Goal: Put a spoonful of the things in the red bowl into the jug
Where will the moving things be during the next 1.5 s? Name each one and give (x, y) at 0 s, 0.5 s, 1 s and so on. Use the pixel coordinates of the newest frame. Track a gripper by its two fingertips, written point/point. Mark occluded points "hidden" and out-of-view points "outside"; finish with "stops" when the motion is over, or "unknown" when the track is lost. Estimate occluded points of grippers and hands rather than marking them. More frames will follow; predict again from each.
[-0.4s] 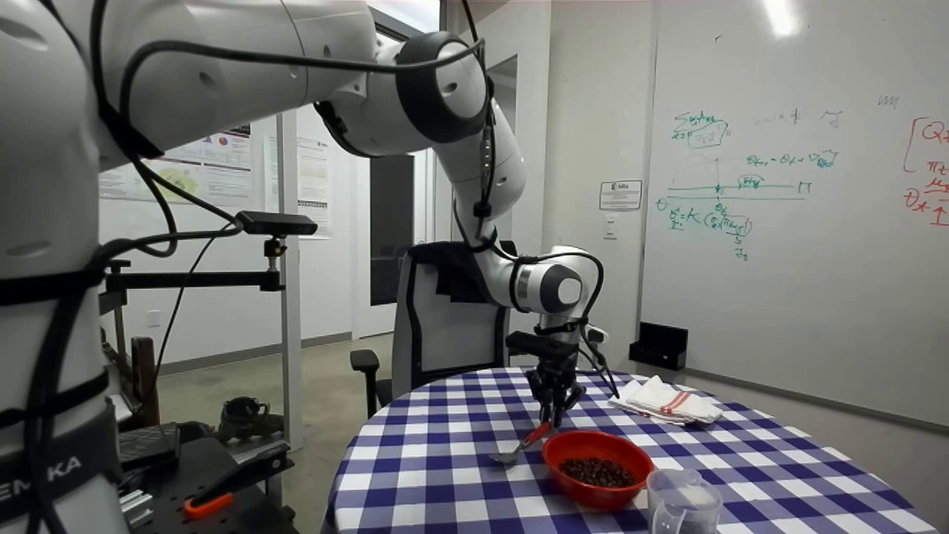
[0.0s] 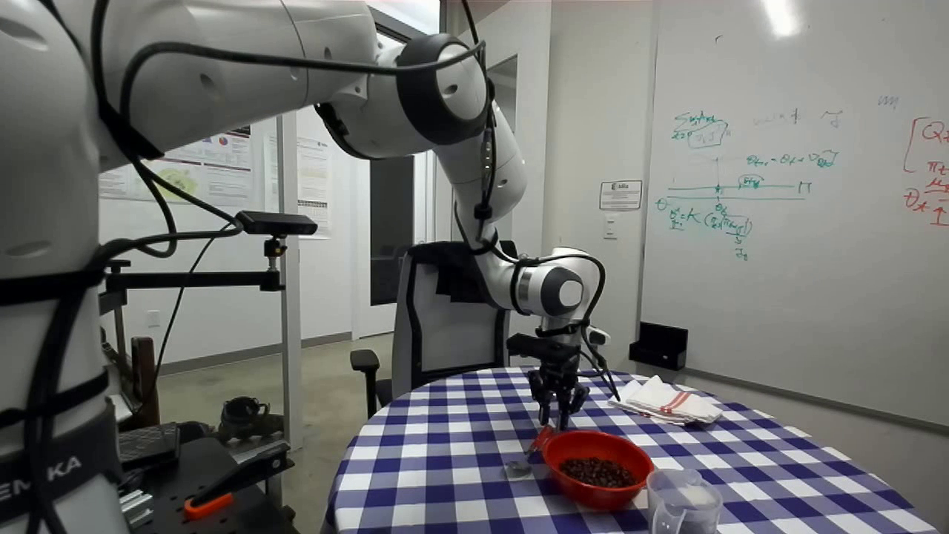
gripper: (560, 431)/(545, 425) (577, 416)/(542, 403) (591, 387)/(550, 375) (582, 353)/(535, 342)

